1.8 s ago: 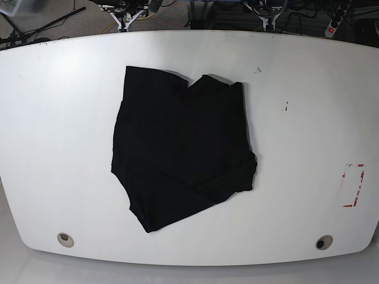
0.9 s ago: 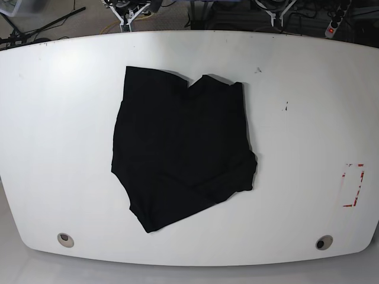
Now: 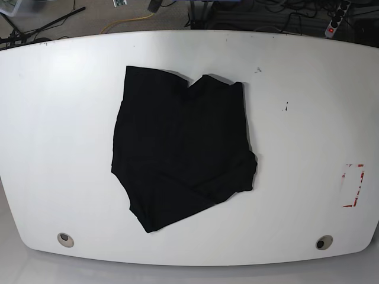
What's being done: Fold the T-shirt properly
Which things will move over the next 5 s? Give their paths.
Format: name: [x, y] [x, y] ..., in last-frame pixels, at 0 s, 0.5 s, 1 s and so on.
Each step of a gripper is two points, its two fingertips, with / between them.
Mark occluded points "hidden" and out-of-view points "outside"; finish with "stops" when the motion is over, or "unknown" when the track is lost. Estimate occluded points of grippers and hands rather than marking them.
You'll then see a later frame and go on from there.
black T-shirt: [180, 144] [180, 144] [180, 144] [180, 144] [180, 144] [180, 144] [181, 144] [167, 139] [166, 138] stops
robot's left gripper: outside [314, 11]/[286, 7] [320, 35]/[292, 33] [322, 47]/[292, 46] [323, 45]/[292, 44] [323, 47]/[292, 46] [318, 57]/[287, 55] [282, 75]/[252, 71] [230, 74]/[202, 63] [224, 91]/[196, 82] [220, 90]/[218, 90]
robot's right gripper: outside outside [113, 36]/[100, 36] [119, 94]/[106, 94] [121, 136]/[101, 134] [121, 147]/[105, 142] [134, 145]/[127, 142] [116, 141]/[115, 141] [117, 139]/[116, 139] [118, 137]/[117, 137] [118, 132]/[117, 132]

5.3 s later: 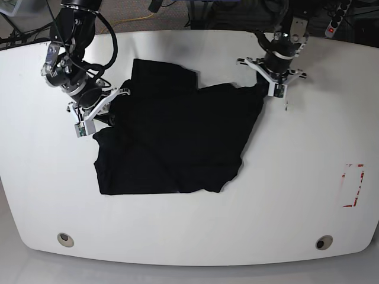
black T-shirt: [174, 131] [191, 136] [207, 172] [222, 215] [238, 247] [208, 208] [200, 176] [204, 160] [208, 144] [210, 137] [211, 136]
robot's left gripper: [262, 93]/[260, 93] [312, 115]/[311, 114] [338, 165]/[336, 165] [363, 239]/[361, 239] outside/[377, 281] [328, 208]/[326, 207] [301, 125]/[300, 124] [304, 95]/[301, 91] [341, 112]/[320, 96] [364, 95]/[342, 89] [374, 75]/[353, 76]
robot's right gripper: [118, 124]/[117, 124] [108, 150]/[107, 150] [100, 192]/[99, 192] [89, 257]/[89, 257] outside [82, 223]/[81, 223] [93, 151]/[92, 151] [96, 123]/[94, 123] [96, 115]/[77, 111] [102, 83]/[87, 77] [119, 81]/[105, 75]

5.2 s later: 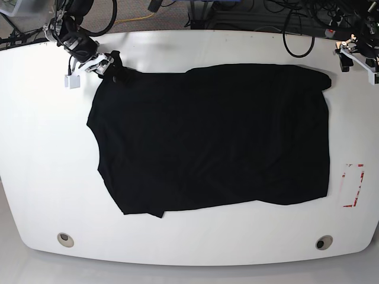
black T-shirt: [211, 135] [211, 135] [211, 135] [216, 132] [224, 124] [232, 115] [237, 110] [237, 111] [237, 111] [235, 116] [223, 129]
robot's left gripper: [368, 73]/[347, 74] [354, 87]/[333, 89] [333, 93]/[312, 92] [331, 87]/[327, 87] [350, 76]/[349, 76] [365, 59]/[344, 59] [369, 45]/[348, 45] [367, 59]/[347, 60] [344, 88]/[341, 87] [323, 99]/[320, 98] [308, 130]/[305, 129]
robot's right gripper: [124, 83]/[110, 77] [118, 78]/[117, 78] [118, 77]/[117, 77] [118, 77]/[116, 77] [120, 77]/[118, 76] stops

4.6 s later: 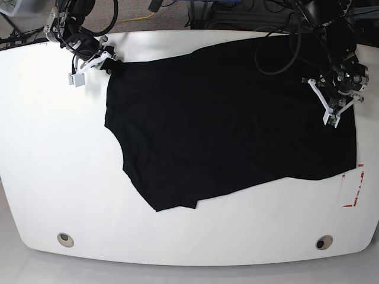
black T-shirt: [234, 118] [221, 132] [220, 132] [220, 132] [220, 132] [220, 132] [220, 131] [226, 127] [229, 135] [229, 142] [224, 140]
robot's left gripper: [323, 104]/[320, 103] [306, 133]/[303, 132] [355, 133]/[335, 126] [361, 82]/[342, 82] [353, 77]/[335, 77] [342, 79]/[329, 79] [338, 79]/[337, 78] [347, 77]/[346, 77] [359, 99]/[358, 99] [361, 110]/[360, 110] [357, 115]/[356, 115]
robot's right gripper: [119, 74]/[117, 74] [118, 74]/[117, 74] [118, 76]/[117, 75] [122, 77]/[120, 76] [125, 77]/[123, 77] [124, 76]/[123, 76] [121, 73]/[120, 72] [117, 71]/[115, 71] [114, 97]/[112, 98] [113, 115]/[111, 116] [110, 123]/[109, 123]

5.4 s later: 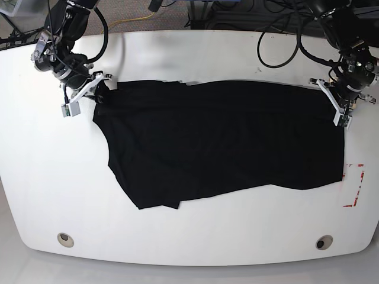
black T-shirt: [220, 138] [209, 161] [201, 190] [197, 239] [182, 226] [189, 176] [207, 146] [204, 128] [208, 119] [212, 120] [211, 131]
robot's left gripper: [332, 112]/[332, 112] [312, 156]/[311, 156] [325, 226]/[325, 225] outside [351, 274]/[350, 274] [340, 188]/[339, 188] [335, 116]/[335, 115] [323, 75]/[322, 75] [341, 69]/[340, 69] [345, 82]/[345, 82] [348, 113]/[347, 113]
robot's right gripper: [107, 101]/[105, 101] [92, 149]/[90, 149] [63, 208]/[61, 207] [28, 268]/[26, 268] [27, 246]/[24, 246] [65, 170]/[62, 170] [88, 111]/[86, 112] [84, 76]/[82, 77] [86, 63]/[84, 63] [89, 68]/[87, 68] [87, 99]/[85, 99]

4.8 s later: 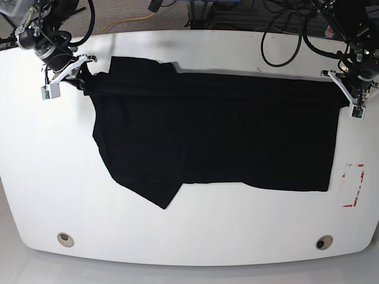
black T-shirt: [212, 130] [210, 134] [208, 133] [208, 133] [208, 133] [209, 133] [210, 135] stops
robot's left gripper: [349, 104]/[348, 104] [344, 121]/[343, 121] [349, 128]/[329, 125] [367, 133]/[347, 133] [368, 123]/[348, 123] [370, 123]/[350, 123] [369, 121]/[349, 120] [369, 121]/[349, 120] [372, 120]/[352, 119] [371, 135]/[350, 134] [352, 134]/[332, 129]
robot's right gripper: [87, 91]/[86, 91] [90, 105]/[88, 105] [100, 105]/[82, 103] [107, 72]/[89, 69] [116, 74]/[99, 70] [132, 72]/[128, 72] [121, 95]/[120, 95] [120, 131]/[119, 131] [106, 134]/[93, 134] [98, 104]/[78, 104] [102, 98]/[85, 95]

